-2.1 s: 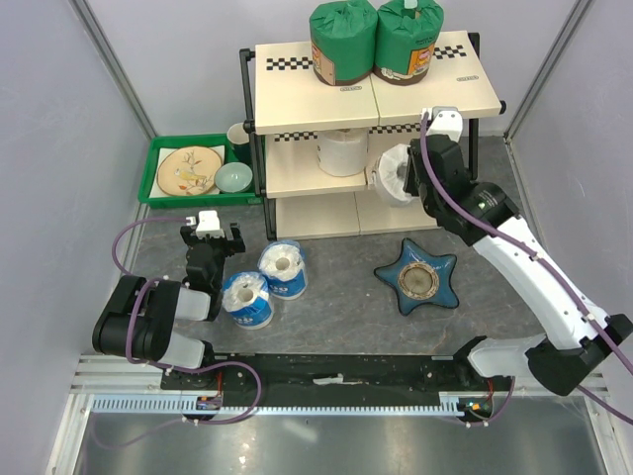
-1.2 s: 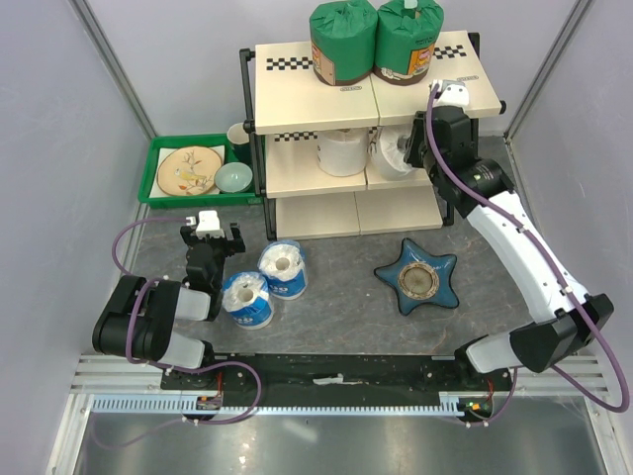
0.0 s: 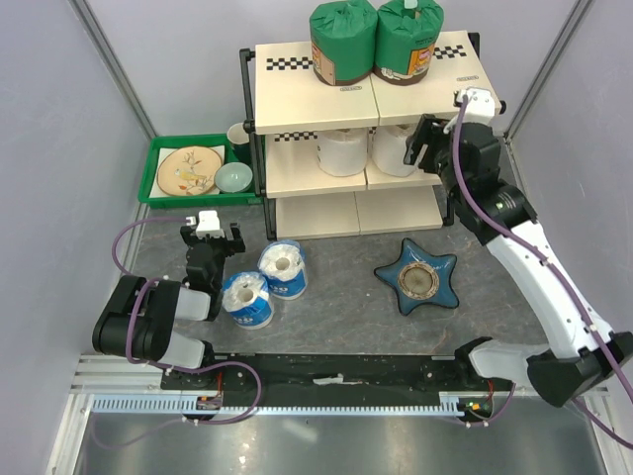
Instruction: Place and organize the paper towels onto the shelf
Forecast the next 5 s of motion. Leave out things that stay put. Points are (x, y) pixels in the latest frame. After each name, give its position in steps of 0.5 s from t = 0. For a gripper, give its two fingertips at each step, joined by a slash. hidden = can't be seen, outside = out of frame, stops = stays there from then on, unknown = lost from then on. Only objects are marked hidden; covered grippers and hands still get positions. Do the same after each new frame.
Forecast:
robot's right gripper: (411, 138)/(442, 143) (429, 162)/(461, 172) (433, 154)/(464, 166) (428, 145)/(459, 156) (421, 146)/(451, 155) (417, 147)/(447, 155) (413, 151)/(442, 158) (432, 157)/(462, 165) (330, 253)/(357, 246) (299, 273)/(329, 268) (284, 262)/(315, 258)

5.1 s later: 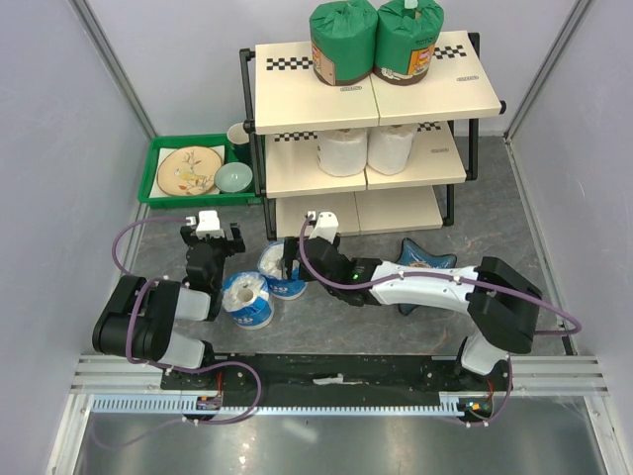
blue-wrapped paper roll: (283, 269) (282, 268) (294, 259) (339, 236) (346, 224) (348, 215) (351, 213) (351, 208) stops
robot's right gripper: (283, 261)/(313, 258) (284, 261)/(305, 259) (304, 257)/(315, 257) (353, 228)/(365, 230) (356, 220)/(367, 223) (360, 211)/(370, 215) (361, 211)/(371, 216) (362, 206)/(372, 211) (364, 203)/(374, 207) (358, 200)/(375, 206) (352, 197)/(374, 204)

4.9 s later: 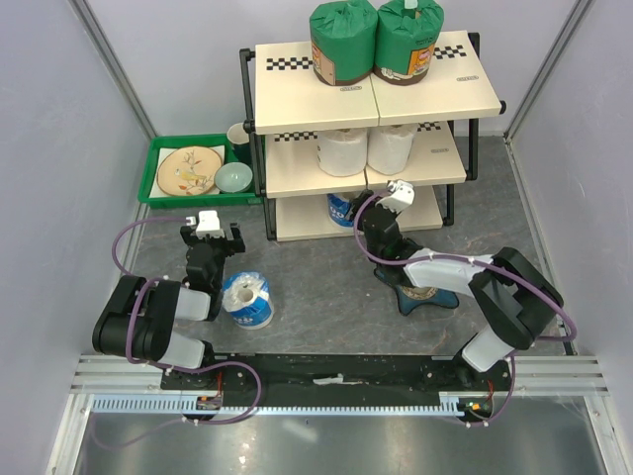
blue-wrapped paper roll: (247, 300) (247, 300) (246, 299) (244, 299) (240, 297) (240, 297) (240, 297) (240, 297) (249, 298) (309, 288) (377, 242)
robot's right gripper: (353, 199)/(373, 206) (325, 219)/(350, 218) (251, 295)/(275, 280) (245, 297)/(270, 284) (244, 295)/(268, 283) (241, 293)/(266, 282) (232, 289)/(257, 278) (238, 289)/(255, 282) (242, 288)/(257, 281) (310, 284)/(327, 278) (384, 236)/(400, 239)

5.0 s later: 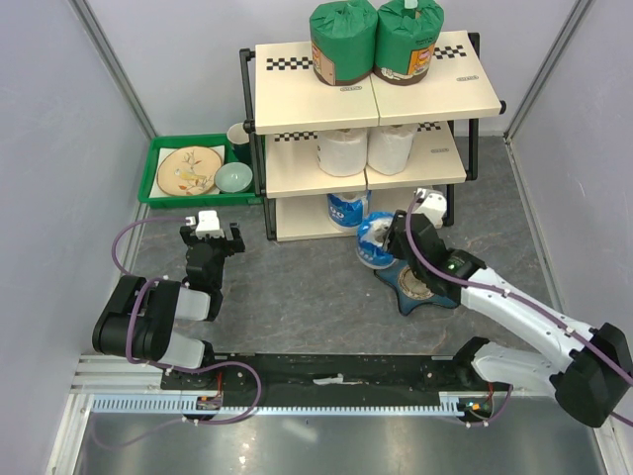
blue-wrapped paper roll: (380, 240) (399, 220) (397, 207) (393, 205) (391, 203) (387, 203) (389, 203) (388, 202) (385, 200) (381, 199) (379, 198)
robot's right gripper: (387, 234)/(403, 238) (412, 216)/(426, 223) (407, 202)/(420, 209) (403, 199)/(416, 205) (400, 198)/(413, 204) (396, 192)/(415, 201) (418, 193)/(439, 204) (418, 212)/(438, 225) (404, 200)/(424, 212) stops

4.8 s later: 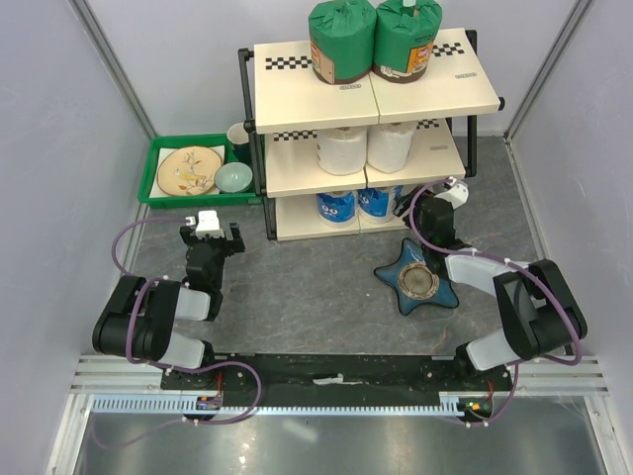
robot's right gripper: (399, 199)/(419, 210) (413, 199)/(433, 210) (355, 235)/(377, 236) (333, 226)/(355, 229) (326, 212)/(348, 215) (326, 211)/(348, 213) (329, 221)/(351, 221) (366, 277)/(389, 275) (371, 276)/(393, 276) (371, 268)/(393, 268) (377, 281)/(401, 282)

